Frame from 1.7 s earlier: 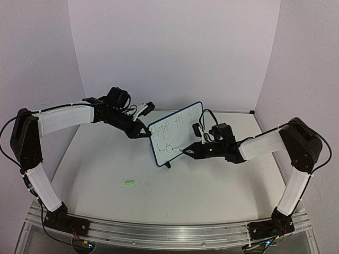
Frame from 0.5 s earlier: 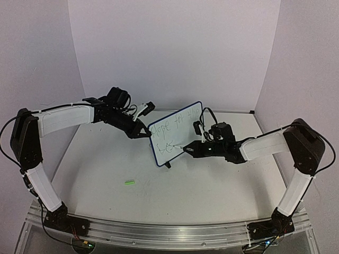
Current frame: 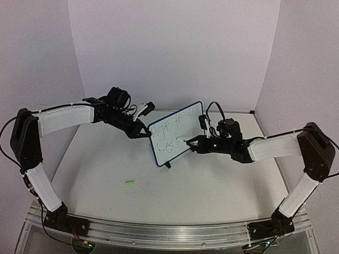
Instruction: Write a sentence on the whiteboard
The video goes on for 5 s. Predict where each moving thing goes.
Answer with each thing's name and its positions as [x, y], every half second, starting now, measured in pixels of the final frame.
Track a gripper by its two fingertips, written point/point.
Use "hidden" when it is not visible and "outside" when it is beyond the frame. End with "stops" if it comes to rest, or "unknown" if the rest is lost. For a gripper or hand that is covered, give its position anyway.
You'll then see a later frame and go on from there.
right gripper: [186, 143]/[186, 141] [184, 145]/[184, 142] [183, 145]/[184, 143] [185, 143]/[186, 141] [186, 141]/[187, 139] [185, 143]/[185, 141] [184, 145]/[184, 143] [184, 149]/[185, 147] [187, 149]/[188, 147] stops

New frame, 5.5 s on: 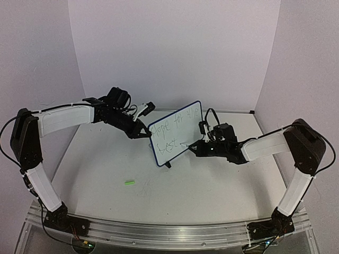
white marker: [190, 147] [190, 147] [207, 132] [217, 135] [219, 135] [220, 136] [221, 136] [221, 137] [222, 138] [222, 140] [223, 141]
left gripper: [151, 135]/[151, 133] [151, 135]/[151, 133] [151, 135]/[151, 133] [149, 137]/[149, 134] [143, 148]/[143, 145] [137, 159]/[137, 155] [133, 170]/[134, 166] [137, 180]/[137, 176] [138, 187]/[138, 184] [137, 190]/[137, 186] [135, 189]/[136, 185]
right gripper: [188, 148]/[189, 146] [188, 148]/[189, 146] [205, 133]/[206, 131] [216, 137]/[216, 134] [217, 137]/[218, 134] [219, 137]/[219, 134] [220, 137]/[220, 135] [220, 138]/[220, 136] [220, 139]/[220, 137] stops

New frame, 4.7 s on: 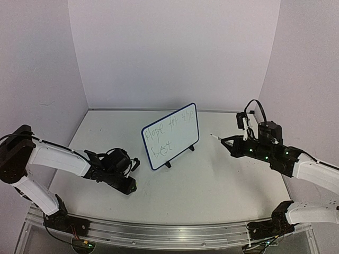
white marker: [222, 140] [223, 141] [214, 153] [205, 166] [195, 179] [192, 182] [189, 183] [187, 181] [186, 182] stops
green marker cap: [133, 186] [132, 186] [141, 188] [150, 190] [159, 192] [162, 193] [164, 194] [164, 194] stops
left gripper: [135, 190]/[136, 186] [135, 188]/[136, 185] [142, 190]/[142, 187] [149, 193]/[149, 190] [156, 195]/[156, 193] [159, 196]/[159, 194] [161, 197]/[161, 194] [162, 197]/[162, 194] stops
right gripper: [220, 141]/[221, 139] [221, 142]/[221, 140] [213, 154]/[213, 152] [204, 167]/[203, 164] [195, 180]/[194, 177] [192, 183]/[190, 180] [189, 184]/[188, 181] [186, 182]/[185, 180] [185, 183]/[184, 181] stops

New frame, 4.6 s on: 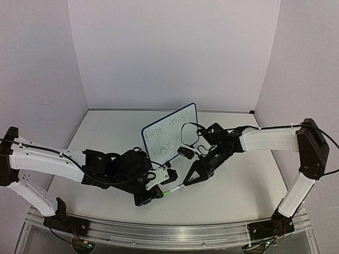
white marker: [184, 183] [184, 183] [184, 183] [184, 184] [184, 184] [186, 184] [187, 184] [189, 183] [188, 181] [187, 179] [185, 173]
green marker cap: [165, 194] [167, 193] [168, 192] [168, 192] [169, 192] [170, 192] [172, 192] [174, 191] [173, 189] [172, 187] [169, 180]
left gripper: [163, 196]/[163, 194] [164, 195]/[164, 193] [166, 194]/[165, 192] [166, 195]/[166, 192] [167, 195]/[166, 192] [168, 195]/[168, 192] [170, 195]/[169, 192] [172, 194]/[171, 191] [171, 192]/[171, 189] [170, 189]/[169, 187] [167, 175]/[165, 169]
right gripper: [184, 185]/[183, 183] [183, 185]/[182, 182] [183, 185]/[182, 182] [183, 185]/[182, 183] [183, 186]/[182, 183] [184, 186]/[183, 183] [185, 186]/[184, 183] [187, 186]/[185, 183] [186, 184]/[184, 182] [185, 183]/[183, 180] [183, 177]/[181, 173]

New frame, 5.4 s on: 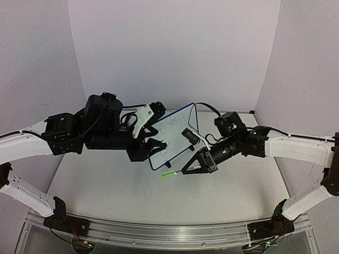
white marker: [185, 170] [188, 149] [187, 142] [187, 138] [188, 135] [187, 132] [185, 129] [182, 125] [194, 137] [213, 155] [213, 164]
green marker cap: [167, 175] [171, 148] [169, 140] [169, 136] [171, 132] [170, 129] [168, 125] [166, 121] [181, 133] [205, 151] [205, 156]
left gripper: [166, 146]/[158, 132] [163, 133]/[163, 130] [169, 125]/[168, 121] [171, 132]/[171, 128] [171, 133]/[171, 129] [169, 130]/[169, 127] [167, 126]/[167, 123] [163, 124]/[163, 120] [150, 134]/[150, 131] [124, 128]/[123, 126] [119, 132]/[119, 130]
right gripper: [182, 173]/[182, 170] [187, 151]/[187, 148] [185, 143]/[185, 140] [186, 140]/[186, 137] [187, 137]/[187, 134] [185, 134]/[186, 131] [183, 130]/[184, 127] [181, 127]/[181, 123] [192, 138]/[192, 135] [210, 154]/[211, 152] [207, 158]/[208, 155]

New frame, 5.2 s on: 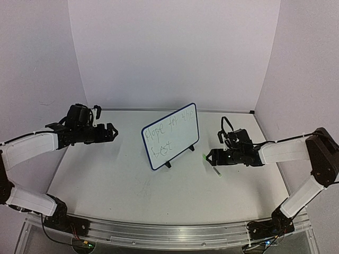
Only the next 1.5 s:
left gripper: [118, 134]/[117, 131] [101, 135]/[100, 128] [88, 144]/[86, 131] [86, 150]/[82, 136]
right gripper: [206, 159]/[207, 156] [224, 151]/[223, 144] [242, 148]/[239, 137] [244, 150]/[242, 138]

